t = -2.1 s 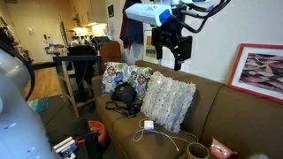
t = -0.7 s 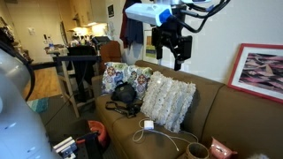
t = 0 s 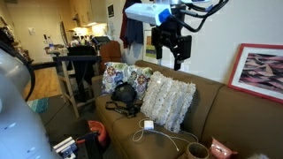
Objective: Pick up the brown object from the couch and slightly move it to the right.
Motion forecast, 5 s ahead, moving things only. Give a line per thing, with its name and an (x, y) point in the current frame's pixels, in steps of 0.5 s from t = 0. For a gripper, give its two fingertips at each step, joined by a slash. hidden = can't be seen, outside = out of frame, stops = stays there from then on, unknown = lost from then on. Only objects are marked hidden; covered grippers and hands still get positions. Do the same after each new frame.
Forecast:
gripper: (178, 68)/(161, 59) (178, 68)/(161, 59) (177, 69)/(160, 60) (165, 74)/(151, 65) (157, 72)/(145, 64) (169, 78)/(156, 70) (182, 79)/(169, 72) (191, 81)/(177, 74) (195, 103)/(182, 93) (198, 123)/(185, 110) (195, 143)/(182, 128)

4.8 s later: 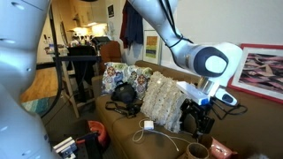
gripper: (195, 137)/(182, 122) (201, 139)/(188, 124) (212, 120)/(197, 109) (213, 141)/(199, 127) outside/(202, 150) outside/(204, 154) outside/(203, 153) outside/(203, 155) (227, 143)/(211, 129) (237, 104)/(218, 94) (232, 104)/(214, 93)

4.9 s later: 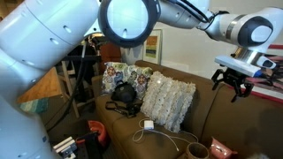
gripper: (233, 102)/(215, 91) (222, 120)/(205, 107) (213, 143)/(198, 127) (205, 157)/(192, 140) outside/(189, 148) (216, 156)/(201, 140) outside/(200, 148) outside/(198, 154) outside/(199, 152) outside/(192, 156) outside

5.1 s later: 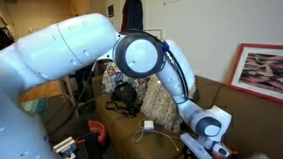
gripper: outside outside outside (200, 155)/(186, 143) (196, 157)/(183, 146) outside/(180, 150) (199, 143)/(186, 133) (196, 150)/(183, 139) (196, 157)/(183, 146) (200, 151)/(187, 140) (198, 153)/(185, 142)

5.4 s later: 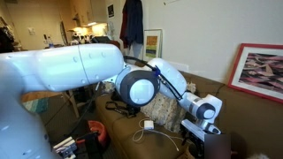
gripper: (196, 157)/(184, 146) (197, 157)/(184, 147) (199, 153)/(186, 142) (198, 151)/(185, 140) (197, 157)/(184, 146) (201, 150)/(188, 139) (204, 139)/(190, 130) (198, 149)/(185, 139) (199, 157)/(185, 147) outside/(187, 150) outside/(187, 151)

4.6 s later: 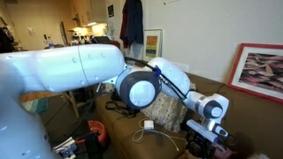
gripper: outside/(187, 151) outside/(187, 151) outside/(179, 154) outside/(176, 156) (211, 151)/(195, 141) (216, 150)/(200, 140) outside/(195, 154) outside stops

